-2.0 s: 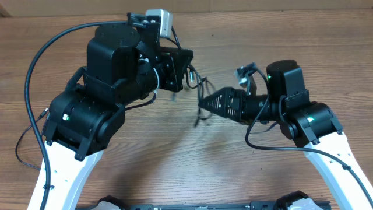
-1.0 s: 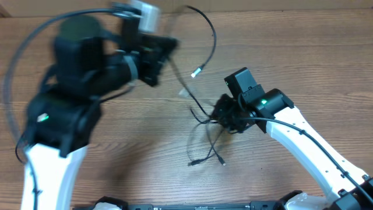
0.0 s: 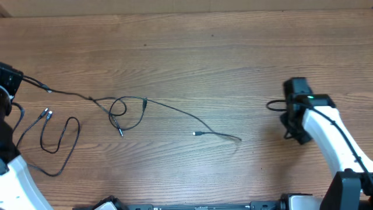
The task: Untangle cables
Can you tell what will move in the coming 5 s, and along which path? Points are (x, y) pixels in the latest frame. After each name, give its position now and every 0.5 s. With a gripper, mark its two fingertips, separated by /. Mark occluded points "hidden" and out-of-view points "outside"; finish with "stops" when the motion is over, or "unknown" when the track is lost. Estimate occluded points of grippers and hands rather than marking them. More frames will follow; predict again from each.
black cable with small tag: (79, 99) (85, 97) (90, 94) (91, 94) (92, 95) (92, 95) (92, 95) (96, 94) (97, 93) (95, 94) (94, 95)
black cable with large USB plug: (170, 118) (171, 125) (173, 133) (173, 133) (173, 133) (173, 133) (173, 133) (175, 130) stops
robot's left gripper: (5, 66)/(5, 66) (36, 64)/(36, 64) (45, 64)/(45, 63) (48, 63)/(48, 62) (51, 65)/(51, 65) (51, 66)/(51, 65) (51, 66)/(51, 65) (51, 65)/(51, 65) (51, 65)/(51, 65) (51, 66)/(51, 65) (53, 68)/(53, 68)
robot's right gripper: (299, 133)/(299, 133) (274, 124)/(289, 139) (227, 129)/(241, 140) (181, 116)/(204, 115) (162, 116)/(185, 108) (157, 118)/(179, 108) (162, 121)/(178, 114) (175, 123)/(175, 123) (185, 112)/(186, 111) (157, 118)/(178, 108) (156, 112)/(175, 100)

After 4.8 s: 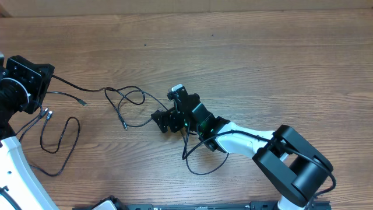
black cable with small tag: (94, 95) (94, 95) (97, 94) (102, 90) (89, 98) (55, 80) (48, 49) (52, 59) (29, 63) stops
black cable with large USB plug: (175, 128) (175, 128) (177, 128) (201, 86) (264, 101) (280, 107) (271, 107) (248, 108) (231, 114) (227, 113) (224, 112)
robot's left gripper: (53, 68)/(53, 67) (53, 68)/(53, 68) (53, 68)/(53, 68) (52, 69)/(52, 69) (45, 76)/(45, 76) (1, 35)/(1, 35) (13, 14)/(13, 13) (0, 54)/(0, 54) outside (43, 59)/(53, 33) (80, 43)/(83, 20)
robot's right gripper: (155, 115)/(175, 103) (157, 111)/(174, 101) (170, 106)/(170, 106) (242, 61)/(242, 61) (332, 86)/(332, 86) (316, 106)/(316, 106) (296, 104)/(296, 104) (256, 102)/(256, 102) (236, 104)/(236, 104) (230, 109)/(230, 109) (214, 110)/(238, 116)

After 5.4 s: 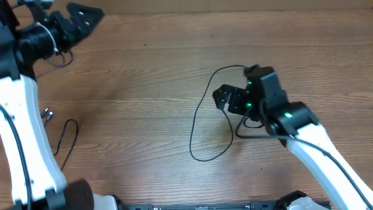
black cable with large USB plug: (221, 111) (221, 111) (221, 111) (221, 111) (221, 111) (221, 111) (221, 111) (221, 111) (218, 109) (169, 78) (96, 63)
robot's left gripper: (89, 29)/(107, 16) (159, 61)/(189, 61) (167, 82)/(200, 80) (175, 101)/(205, 92) (198, 113)/(225, 104) (196, 117)/(222, 112) (187, 110)/(210, 108) (184, 122)/(201, 120) (189, 121)/(189, 121) (123, 53)/(123, 53) (90, 43)/(90, 43)
robot's right gripper: (218, 94)/(243, 101) (261, 105)/(290, 113) (263, 119)/(294, 128) stops

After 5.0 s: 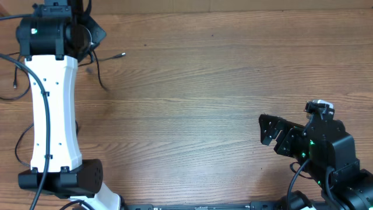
black cable with large USB plug: (96, 63) (101, 70) (105, 75) (110, 78) (110, 81) stops
robot's left gripper: (90, 42)/(90, 42) (95, 49)/(95, 49) (102, 64)/(103, 64) (116, 75)/(116, 75) (96, 90)/(120, 73) (82, 78)/(111, 59) (61, 111)/(96, 89) (80, 146)/(112, 125) (88, 144)/(120, 126) (76, 176)/(109, 161) (85, 172)/(117, 164)

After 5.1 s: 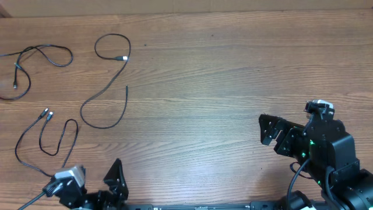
robot's left gripper: (86, 167)/(119, 159) (94, 151)/(125, 146) (98, 133)/(129, 131) (99, 123)/(131, 123) (102, 124)/(133, 124) stops
robot's right gripper: (263, 119)/(294, 128) (263, 119)/(294, 128) (263, 119)/(294, 128) (263, 119)/(294, 128) (263, 119)/(294, 128) (263, 119)/(294, 128) (263, 119)/(294, 128) (263, 119)/(294, 128) (264, 120)/(295, 128) (281, 113)/(311, 126) (311, 119)/(339, 138)

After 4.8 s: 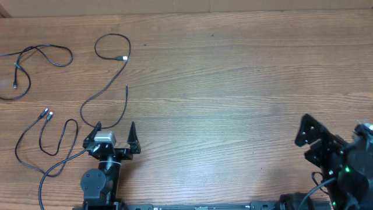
robot's right gripper: (307, 119)/(334, 138) (304, 111)/(330, 127) (283, 112)/(306, 118) (279, 114)/(301, 120) (277, 115)/(299, 121) (277, 114)/(299, 120) (270, 117)/(297, 118) stops

